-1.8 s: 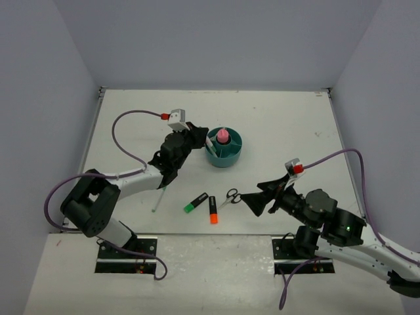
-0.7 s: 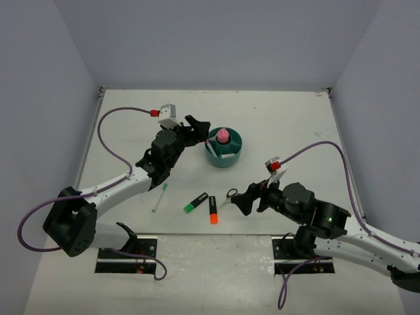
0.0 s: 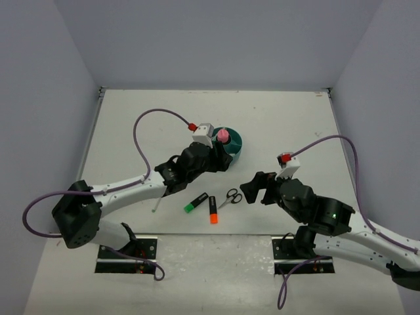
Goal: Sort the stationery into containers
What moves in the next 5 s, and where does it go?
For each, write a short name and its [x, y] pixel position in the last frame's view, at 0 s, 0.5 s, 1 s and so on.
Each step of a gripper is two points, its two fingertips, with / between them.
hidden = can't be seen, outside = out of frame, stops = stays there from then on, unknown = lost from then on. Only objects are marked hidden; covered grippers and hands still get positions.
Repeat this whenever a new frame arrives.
white pen with pale green tip: [227, 156] [227, 156] [227, 156] [226, 156] [226, 152] [216, 145] [211, 145] [209, 147] stops
robot's left gripper: [218, 157]/[231, 157] [217, 154]/[228, 155] [217, 154]/[224, 155] [222, 155]/[224, 156] [222, 151]/[225, 152] [211, 143]/[213, 143] [202, 139]/[204, 140] [205, 146]/[207, 147] [192, 133]/[213, 139] [143, 129]/[170, 122] [144, 190]/[166, 184]
robot's right gripper: [241, 185]/[263, 182] [246, 186]/[267, 183] [246, 186]/[267, 183] [245, 187]/[266, 184] [245, 187]/[266, 184] [245, 188]/[266, 184] [242, 189]/[263, 185] [238, 191]/[259, 185] [231, 196]/[251, 188] [219, 198]/[239, 190] [211, 198]/[230, 190]

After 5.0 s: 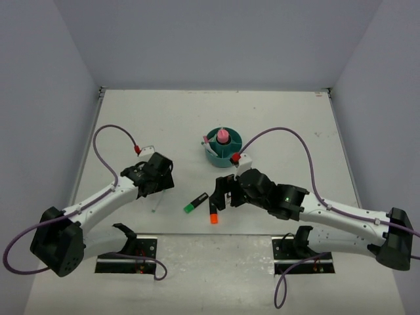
white pen with green cap: [159, 198] [164, 198] [168, 198] [173, 192] [191, 161] [208, 135] [209, 131] [210, 136] [212, 140] [214, 145] [215, 148]
robot's left gripper: [143, 188]/[166, 182] [155, 192]/[170, 189] [166, 186]/[167, 186] [171, 177]/[172, 177] [190, 147]/[191, 147] [206, 120]/[207, 120] [202, 120]/[203, 120] [205, 126]/[206, 126] [206, 128]/[207, 128] [205, 131]/[210, 130] [196, 120]/[214, 118]
robot's right gripper: [210, 198]/[230, 190] [218, 199]/[237, 191] [223, 200]/[241, 192] [223, 201]/[241, 192] [228, 198]/[247, 190] [234, 199]/[253, 190] [236, 199]/[255, 191] [237, 200]/[255, 192] [237, 200]/[255, 192] [236, 200]/[255, 192] [231, 202]/[251, 194]

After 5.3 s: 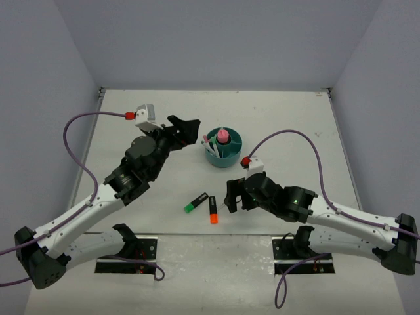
black-handled scissors: [230, 199] [230, 199] [230, 199] [230, 199] [232, 196] [236, 190] [245, 167] hidden hidden hidden hidden
robot's left gripper: [178, 125]/[198, 120] [154, 166]/[178, 167] [153, 172]/[177, 174] [153, 172]/[176, 174] stops
robot's right gripper: [225, 201]/[247, 194] [242, 185]/[257, 186] [242, 194]/[252, 195] [240, 195]/[249, 196] [239, 192]/[240, 192] [249, 188]/[249, 188] [263, 153]/[263, 153] [260, 135]/[260, 135] [253, 134]/[253, 134] [241, 136]/[252, 136] [235, 142]/[248, 142]

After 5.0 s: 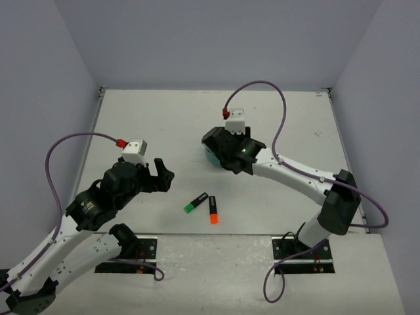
orange-capped black highlighter: [213, 210] [213, 210] [213, 210] [213, 211] [216, 202] [225, 193] [230, 192] hidden hidden hidden hidden
robot's left gripper: [149, 172]/[173, 174] [146, 170]/[170, 171] [146, 170]/[170, 171] [147, 170]/[170, 172] [172, 171]/[190, 176] [213, 177]/[223, 182] [226, 177]/[227, 177] [239, 156]/[241, 157] [244, 106]/[247, 106] [232, 109]/[234, 109] [228, 122]/[233, 122]
robot's right gripper: [230, 144]/[244, 144] [206, 188]/[217, 185] [208, 213]/[217, 210] [210, 217]/[216, 216] [218, 209]/[223, 207] [225, 199]/[230, 196] [227, 200]/[231, 197] [239, 195]/[261, 190] [260, 193]/[283, 194] [257, 195]/[280, 195] [255, 194]/[278, 194]

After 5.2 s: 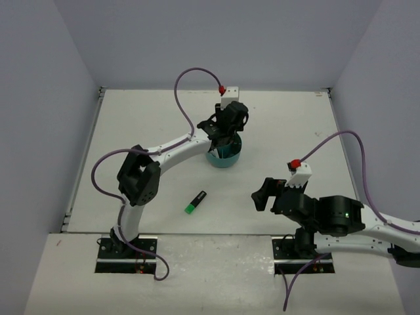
green-capped black highlighter: [196, 202] [196, 202] [196, 202] [196, 202] [198, 205] [208, 202] [220, 195] [225, 180] [229, 166] [233, 144] hidden
robot's left gripper: [225, 120]/[237, 120] [191, 100]/[218, 96] [134, 146]/[160, 141] [137, 157]/[163, 154] [138, 157]/[164, 154] [158, 161]/[183, 161] [204, 172]/[221, 177] [219, 178]/[227, 180] [227, 177]/[228, 178] [239, 119]/[240, 119] [239, 113]/[241, 113]
robot's right gripper: [253, 194]/[276, 194] [219, 200]/[244, 195] [177, 207]/[198, 207] [189, 203]/[206, 206] [198, 205]/[203, 206] [210, 209]/[216, 207] [219, 197]/[224, 195] [222, 193]/[227, 190] [221, 196]/[239, 188] [254, 189]/[275, 190] [258, 191]/[278, 192]

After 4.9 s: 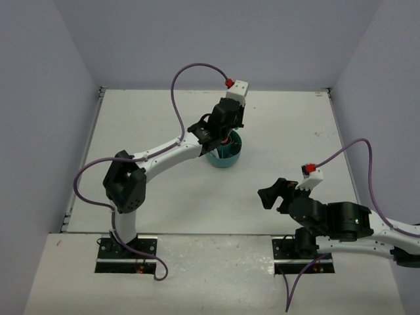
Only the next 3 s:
green-capped black highlighter: [236, 122] hidden [232, 134] stops
robot's left gripper: [239, 109]/[241, 110] [237, 116]/[238, 117] [229, 119]/[243, 123] [196, 106]/[223, 108] [137, 156]/[162, 150] [119, 165]/[145, 159] [122, 166]/[148, 160]
robot's right gripper: [260, 190]/[280, 191] [253, 192]/[274, 192] [251, 192]/[273, 192] [250, 192]/[274, 191] [274, 177]/[299, 180] [283, 177]/[307, 182] [280, 179]/[305, 183]

